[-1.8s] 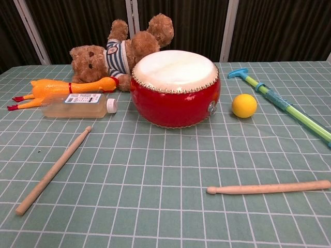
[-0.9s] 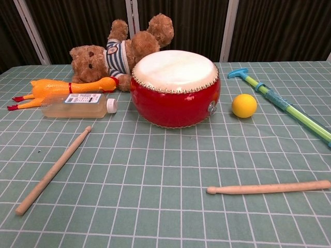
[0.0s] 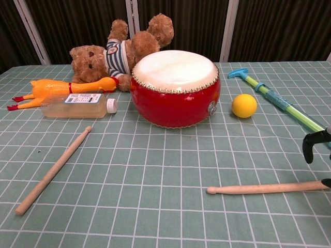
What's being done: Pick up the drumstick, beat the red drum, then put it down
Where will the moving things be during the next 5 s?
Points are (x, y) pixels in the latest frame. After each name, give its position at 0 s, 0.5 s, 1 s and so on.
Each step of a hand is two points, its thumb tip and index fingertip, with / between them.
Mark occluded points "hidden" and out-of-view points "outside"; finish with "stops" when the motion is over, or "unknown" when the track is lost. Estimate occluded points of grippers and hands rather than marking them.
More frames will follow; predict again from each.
wooden drumstick: (269, 188) (269, 188) (271, 189) (272, 191) (273, 188) (279, 149) (290, 85) (285, 52) (257, 50) (240, 52) (238, 41)
right robot hand: (322, 181)/(309, 162) (303, 185)/(293, 169) (306, 189)/(297, 175) (305, 192)/(299, 181) (306, 187)/(302, 178) (318, 150)/(315, 141) (329, 115)/(329, 105) outside (281, 60)/(285, 51) (264, 60)/(267, 51) (263, 45)/(265, 35)

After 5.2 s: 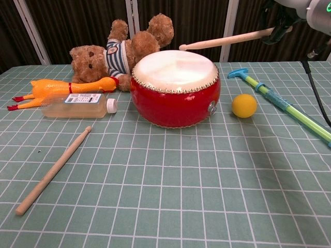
wooden drumstick: (236, 39) (230, 26) (228, 20) (221, 53) (214, 41) (232, 4) (228, 24) (227, 27) (222, 22) (233, 58) (235, 58)
right robot hand: (263, 39)/(263, 29) (255, 34)/(259, 23) (257, 32)/(259, 20) (247, 58)/(247, 47) (242, 40)/(241, 28) (257, 20)/(262, 7) (255, 36)/(258, 24) (249, 42)/(254, 32) (249, 37)/(252, 26) (261, 68)/(260, 58) (262, 60)/(260, 49)

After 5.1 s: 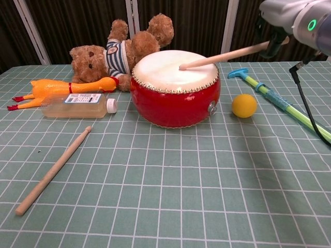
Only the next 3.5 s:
wooden drumstick: (235, 54) (266, 53) (302, 114) (288, 148) (281, 154) (272, 151) stops
right robot hand: (261, 54)/(259, 41) (299, 61)/(300, 49) outside (329, 156)/(328, 144) (324, 165)/(316, 151) (330, 154)/(309, 130) outside outside

